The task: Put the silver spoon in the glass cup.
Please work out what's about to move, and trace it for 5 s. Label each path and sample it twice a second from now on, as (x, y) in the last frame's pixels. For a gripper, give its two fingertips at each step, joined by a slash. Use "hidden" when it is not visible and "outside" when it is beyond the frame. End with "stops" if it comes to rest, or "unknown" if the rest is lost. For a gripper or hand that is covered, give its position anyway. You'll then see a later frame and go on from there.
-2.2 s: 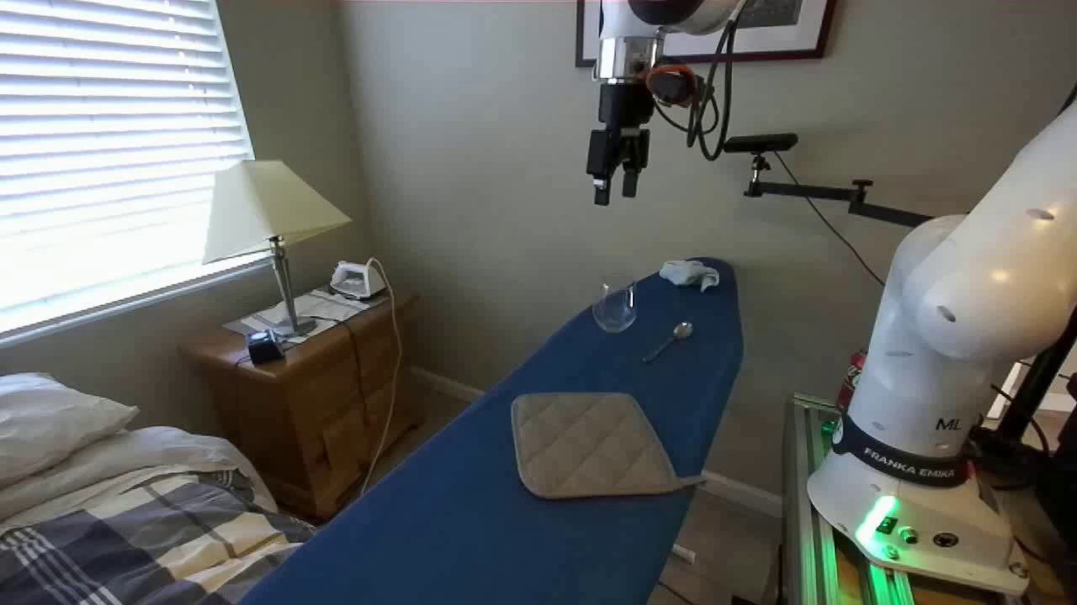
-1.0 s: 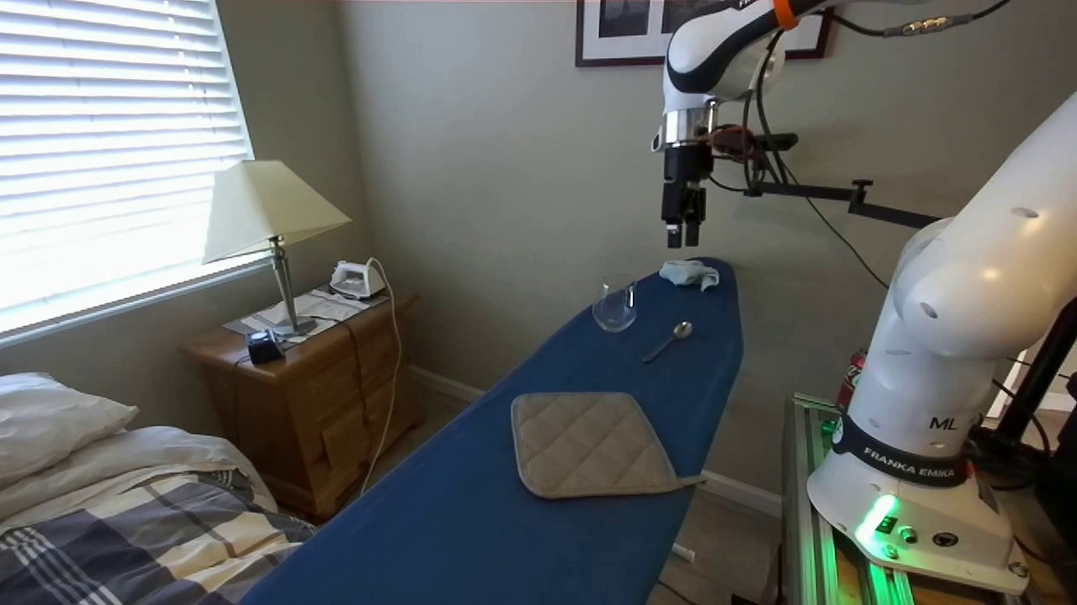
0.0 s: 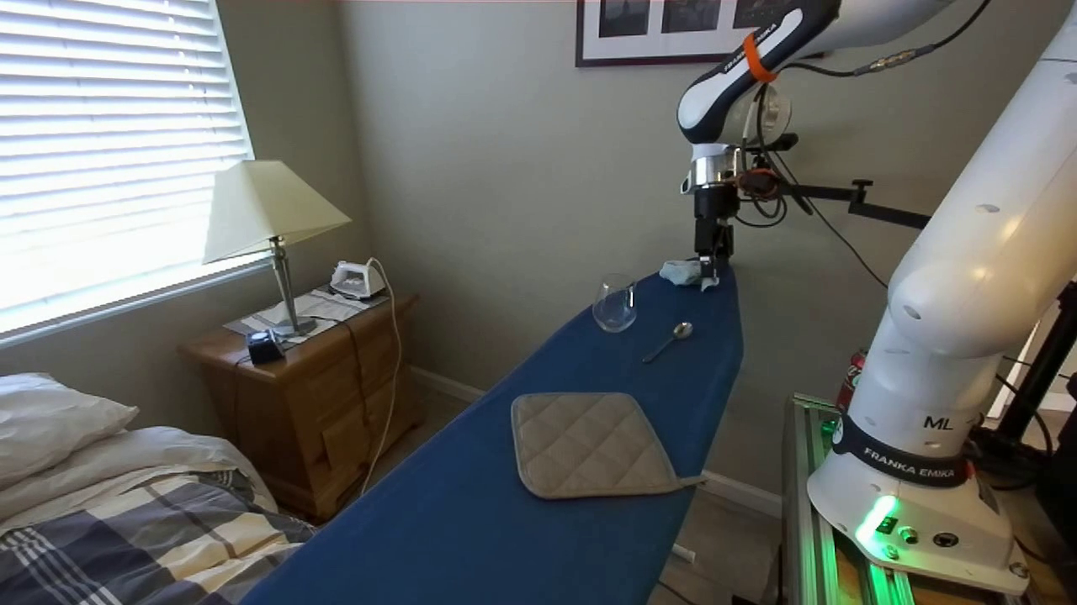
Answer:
silver spoon: (671, 339) (671, 339) (671, 339) (671, 339) (671, 339) (671, 339) (666, 334) (659, 316) (646, 290) (638, 250) (640, 235)
gripper: (723, 276)/(708, 277) (728, 293)/(717, 294) (710, 305)/(698, 305) (698, 320)/(690, 319) (695, 328)/(693, 327) (693, 325)/(692, 325) (691, 317)/(690, 317) (685, 298)/(684, 297) (677, 273)/(676, 273) (671, 225)/(670, 224) (675, 195)/(673, 195)

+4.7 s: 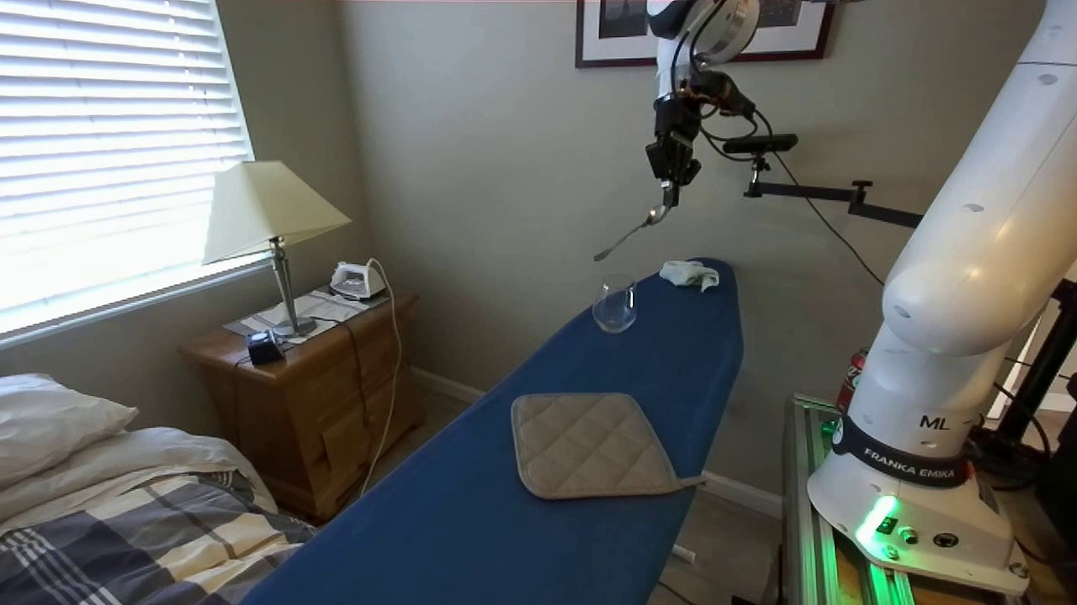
silver spoon: (636, 230) (644, 239) (651, 247) (658, 256) (652, 260) (642, 266) (633, 274) (629, 280) (629, 284) (635, 288) (638, 291)
gripper: (674, 206)/(672, 206) (681, 192)/(679, 192) (690, 209)/(689, 209) (687, 223)/(686, 223) (680, 226)/(679, 226) (671, 233)/(669, 234) (655, 243)/(653, 243) (652, 247)/(651, 248) (649, 249)/(645, 250) (648, 249)/(637, 251) (652, 239)/(621, 246)

